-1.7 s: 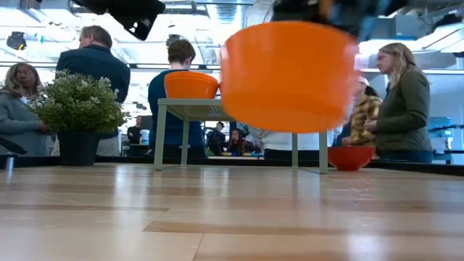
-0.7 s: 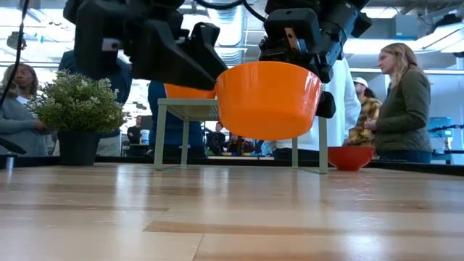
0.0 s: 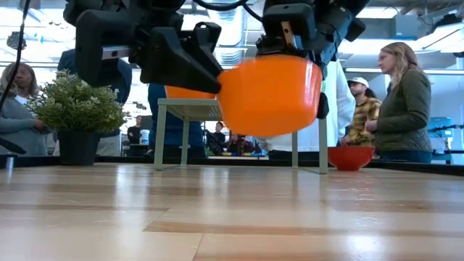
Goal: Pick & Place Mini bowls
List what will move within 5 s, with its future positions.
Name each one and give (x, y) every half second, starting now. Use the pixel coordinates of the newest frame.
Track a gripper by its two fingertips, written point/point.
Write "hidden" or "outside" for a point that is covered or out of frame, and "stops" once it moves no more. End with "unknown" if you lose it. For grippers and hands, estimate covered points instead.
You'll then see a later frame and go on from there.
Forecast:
orange bowl: (270, 96) (262, 83) (235, 99) (167, 55) (174, 22) (188, 50) (189, 69) (188, 72) (187, 80) stops
robot's left gripper: (227, 84)/(218, 88) (220, 82)/(220, 83) (203, 88)/(203, 88) (115, 38)/(115, 38) outside (179, 36)/(179, 36) (179, 65)/(178, 65) (179, 63)/(178, 64) (187, 58)/(184, 58) (192, 33)/(188, 31) (186, 17)/(180, 14)
robot's right gripper: (269, 111)/(270, 113) (258, 98)/(259, 100) (248, 82)/(252, 97) (261, 87)/(263, 102) (289, 69)/(285, 80) (305, 47)/(305, 49) (303, 60)/(303, 61) (302, 59)/(302, 59) (302, 59)/(302, 59) (301, 59)/(302, 59) (299, 45)/(298, 51)

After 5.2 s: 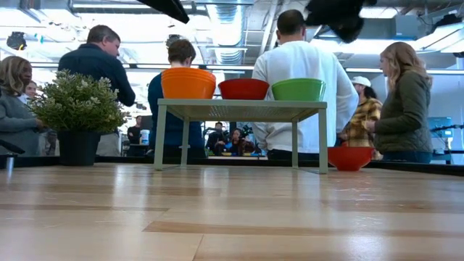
red bowl: (350, 158) (350, 158) (350, 158) (350, 158) (350, 158) (350, 158) (350, 158) (350, 158) (350, 158) (350, 158) (364, 138)
robot's left gripper: (185, 20)/(178, 17) (176, 44)/(168, 42) (177, 42)/(169, 41) (177, 42)/(170, 40) (178, 42)/(171, 39) stops
robot's right gripper: (306, 12)/(304, 24) (359, 60)/(357, 68) (363, 109)/(363, 106) (364, 129)/(365, 127) (364, 139)/(363, 137) (368, 127)/(368, 125) (378, 108)/(386, 108) (369, 132)/(378, 133) (362, 149)/(371, 150) (364, 154)/(365, 154) (381, 132)/(382, 132)

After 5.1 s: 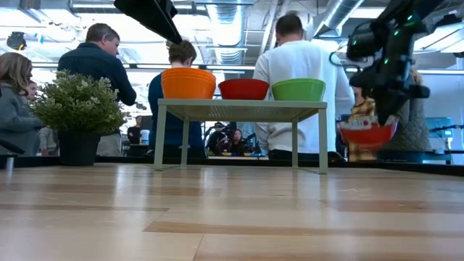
red bowl: (368, 133) (376, 99) (331, 58) (285, 18) (257, 47) (253, 67) (251, 76) (247, 82) stops
robot's right gripper: (381, 125)/(381, 125) (389, 96)/(389, 96) (365, 58)/(365, 58) (294, 21)/(294, 21) (269, 56)/(269, 56) (268, 72)/(268, 72) (269, 78)/(269, 78) (262, 85)/(262, 86) (261, 86)/(263, 87) (254, 82)/(258, 86) (256, 45)/(261, 52)

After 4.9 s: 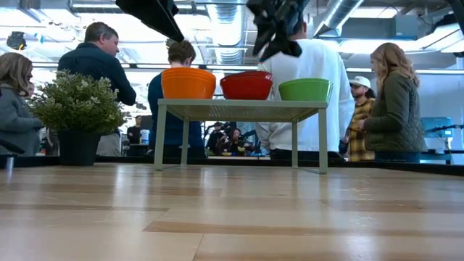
robot's left gripper: (180, 39)/(174, 35) (154, 20)/(146, 12) (53, 57)/(38, 45) (48, 40)/(29, 23) (72, 37)/(58, 23) (93, 28)/(80, 16) (97, 21)/(83, 9) (99, 16)/(85, 2) (102, 10)/outside stops
robot's right gripper: (254, 56)/(259, 63) (280, 15)/(281, 21) outside (431, 12)/(417, 26) outside outside outside outside outside outside outside

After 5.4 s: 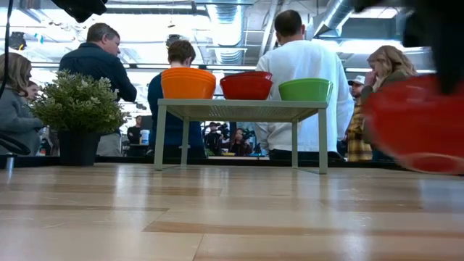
red bowl: (432, 123) (283, 82) (237, 28) (249, 50) (249, 58) (248, 67) (248, 75) stops
robot's left gripper: (102, 10)/outside (107, 11)/outside (110, 10)/outside (111, 9)/outside (111, 8)/outside (111, 7)/outside (111, 7)/outside (111, 7)/outside (96, 1)/outside outside outside
robot's right gripper: (448, 96)/(448, 96) (289, 64)/(289, 64) (243, 17)/(243, 17) (251, 42)/(251, 42) (257, 58)/(257, 58) (250, 66)/(250, 66) (251, 73)/(251, 73) (244, 58)/(243, 57) (256, 3)/(255, 6) (305, 60)/(300, 62) (300, 76)/(296, 79)

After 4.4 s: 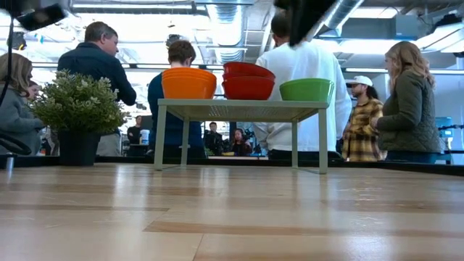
green bowl: hidden hidden hidden hidden hidden (43, 116) (92, 103) (123, 101) (163, 112) (211, 116) (256, 94)
robot's left gripper: (24, 8)/outside outside outside outside outside outside (15, 106)/(14, 106) (71, 106)/(68, 106) (122, 87)/(100, 84) (170, 73)/(157, 75) (171, 63)/(159, 63)
robot's right gripper: (293, 43)/(290, 45) (306, 75)/(302, 78) (287, 82)/(283, 84) (254, 64)/(254, 66) (218, 18)/(212, 20) (176, 43)/(158, 49) (140, 65)/(133, 65) (160, 83)/(151, 84) (172, 93)/(171, 94) (247, 116)/(247, 116) (363, 55)/(363, 55)

